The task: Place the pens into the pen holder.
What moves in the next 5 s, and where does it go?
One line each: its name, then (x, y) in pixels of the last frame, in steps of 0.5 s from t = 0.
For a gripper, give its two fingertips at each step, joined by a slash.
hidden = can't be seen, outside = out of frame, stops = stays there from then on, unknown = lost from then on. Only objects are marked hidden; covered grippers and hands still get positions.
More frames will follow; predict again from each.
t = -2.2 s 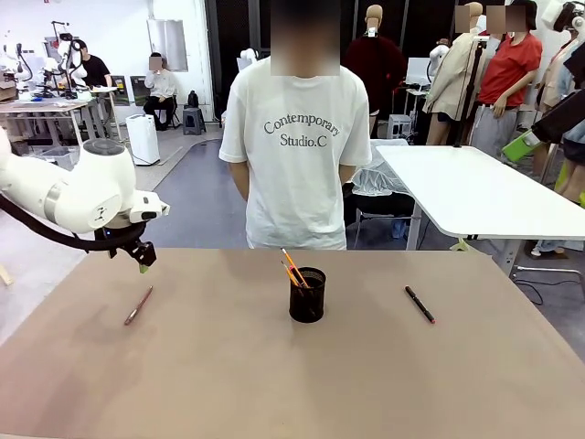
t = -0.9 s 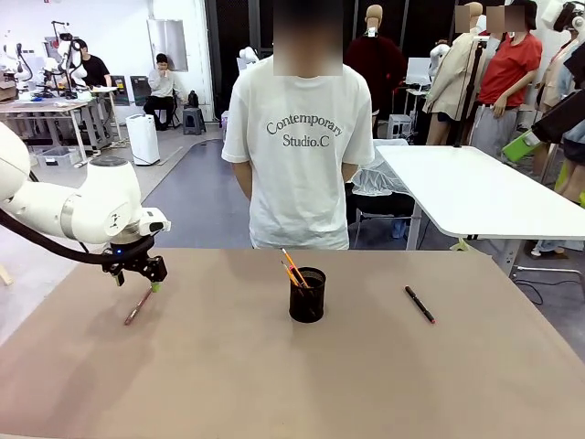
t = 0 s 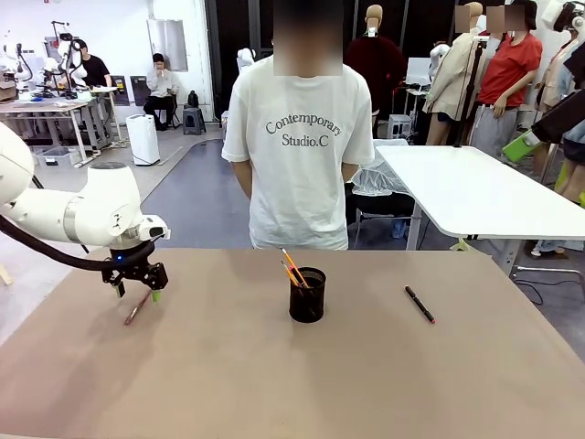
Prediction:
pink pen: (139, 305) (139, 305) (139, 305) (147, 296) (156, 287) (168, 273) (180, 251) (186, 230) (186, 233) (187, 232) (228, 228)
robot's left gripper: (153, 301)/(120, 296) (155, 303)/(122, 299) (153, 301)/(133, 297) (147, 299)/(143, 298) (157, 292)/(154, 291) (173, 263)/(170, 264) (189, 239)/(187, 239) (188, 219)/(189, 218) (188, 223)/(188, 222) (191, 221)/(192, 220) (233, 218)/(234, 216)

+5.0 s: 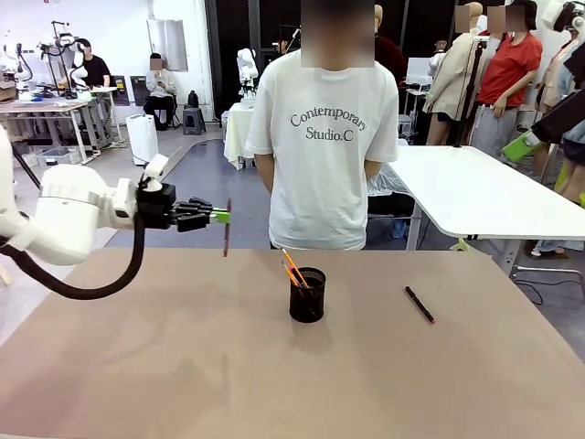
pink pen: (228, 228) (250, 221) (249, 221) (278, 225) (300, 233) (309, 247) (312, 264) (303, 290) stops
robot's left gripper: (233, 218)/(234, 216) (251, 214)/(252, 211) (250, 214)/(250, 212) (276, 215)/(277, 212) (304, 224)/(305, 221) (314, 241)/(314, 238) (314, 250)/(315, 247) (313, 252)/(315, 241) (306, 250)/(311, 225) (302, 251)/(308, 223) (302, 252)/(308, 224)

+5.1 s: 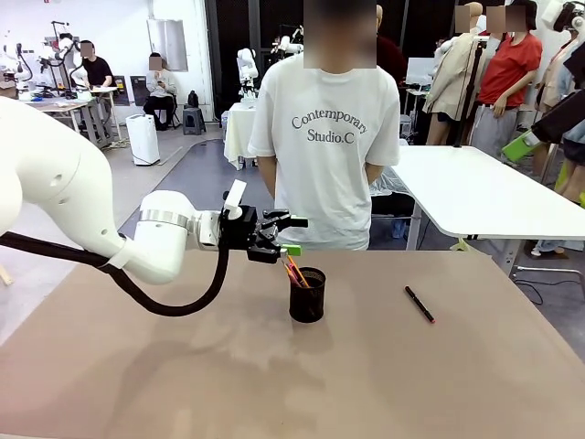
robot's left gripper: (302, 252)/(308, 224) (302, 252)/(308, 224) (273, 233)/(283, 210) (230, 215)/(246, 196) (189, 193)/(200, 176) (157, 199)/(169, 182) stops

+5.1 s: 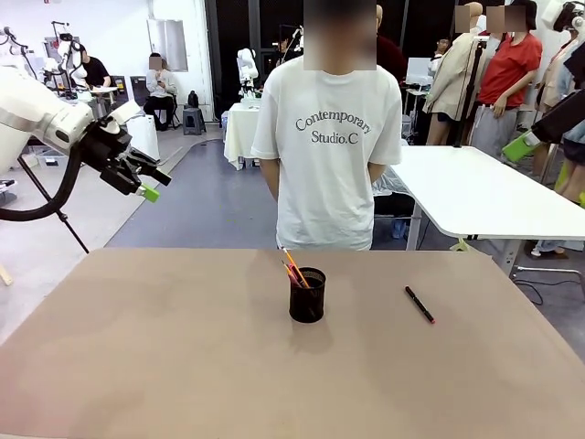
robot's right gripper: (512, 153)/(500, 160) (492, 187)/(472, 193) (478, 234)/(452, 244) (470, 250)/(444, 262) (470, 249)/(444, 262) (470, 249)/(444, 262) (443, 272)/(414, 283) (420, 295)/(390, 307) (434, 294)/(400, 300) (431, 293)/(398, 298) (423, 289)/(390, 291)

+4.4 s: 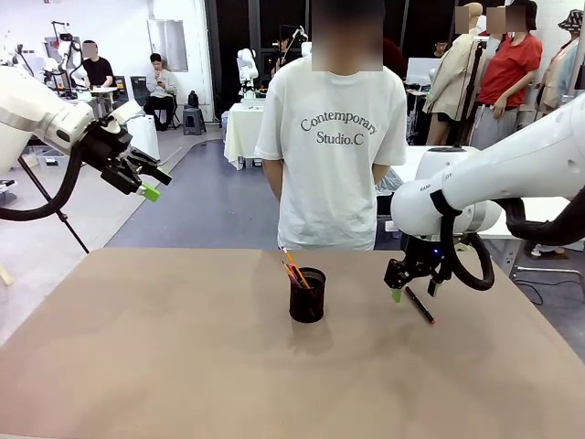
black pen with red ends: (420, 305) (420, 305) (420, 305) (420, 305) (420, 305) (420, 305) (417, 305) (404, 300) (385, 279) (368, 249) (362, 232)
robot's right gripper: (431, 293)/(397, 297) (426, 290)/(392, 293) (419, 286)/(387, 288) (425, 287)/(392, 288) (427, 289)/(394, 290) (420, 291)/(400, 292) (412, 292)/(407, 293) (404, 292)/(400, 292) (380, 268)/(376, 267) (361, 229)/(359, 228) (355, 200)/(353, 199)

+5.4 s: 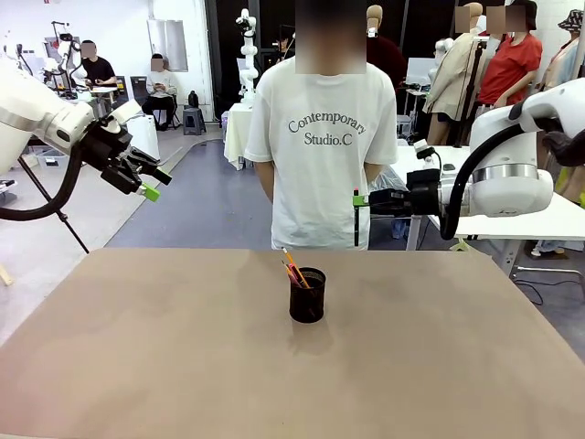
black pen with red ends: (356, 218) (349, 208) (329, 211) (316, 232) (314, 255) (315, 259) (315, 265) (311, 284) (305, 295) stops
robot's right gripper: (355, 202)/(354, 201) (353, 197)/(351, 197) (328, 191)/(326, 192) (314, 218)/(314, 220) (313, 241)/(313, 244) (314, 247)/(314, 249) (314, 247)/(314, 249) (316, 243)/(315, 252) (320, 240)/(319, 258) (321, 241)/(320, 261) (324, 242)/(325, 263)

